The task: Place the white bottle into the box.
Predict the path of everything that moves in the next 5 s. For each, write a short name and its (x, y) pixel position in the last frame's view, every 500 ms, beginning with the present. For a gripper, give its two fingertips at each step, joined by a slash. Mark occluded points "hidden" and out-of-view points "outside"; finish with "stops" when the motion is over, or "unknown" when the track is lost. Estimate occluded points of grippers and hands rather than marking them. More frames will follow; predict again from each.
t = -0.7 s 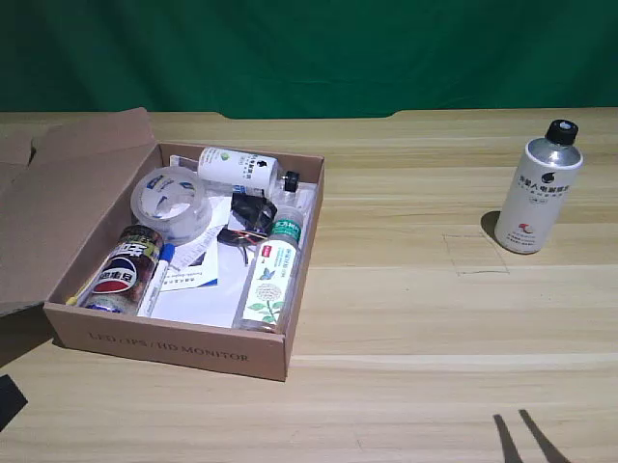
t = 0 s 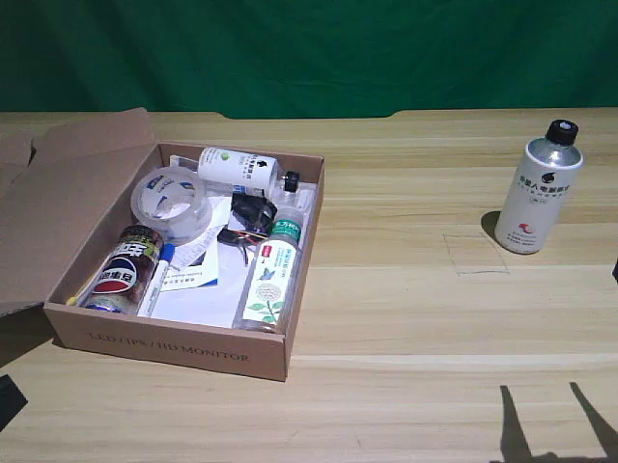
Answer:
white bottle with black cap: (538, 191) (538, 191) (538, 191) (538, 191) (534, 188) (535, 186) (536, 180) (503, 137) (371, 106) (224, 158) (147, 241)
right gripper: outside outside outside (535, 138)/(565, 125) (529, 137)/(560, 125) (529, 135)/(560, 123) (532, 126)/(563, 115) (519, 73)/(549, 63) (386, 29)/(412, 17) (255, 46)/(271, 33) (216, 73)/(221, 59)

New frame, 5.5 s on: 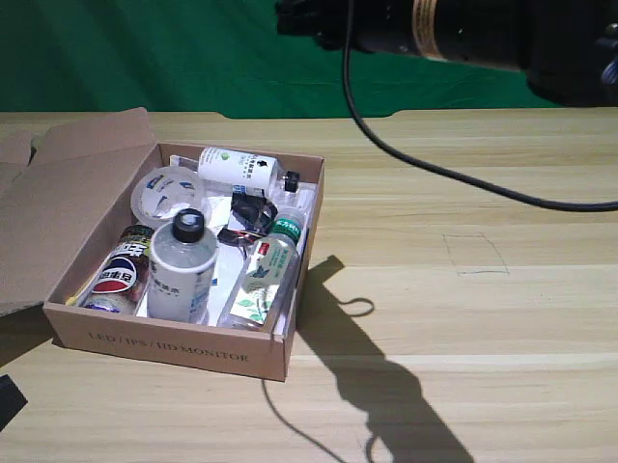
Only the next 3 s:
white bottle with black cap: (182, 273) (162, 270) stops

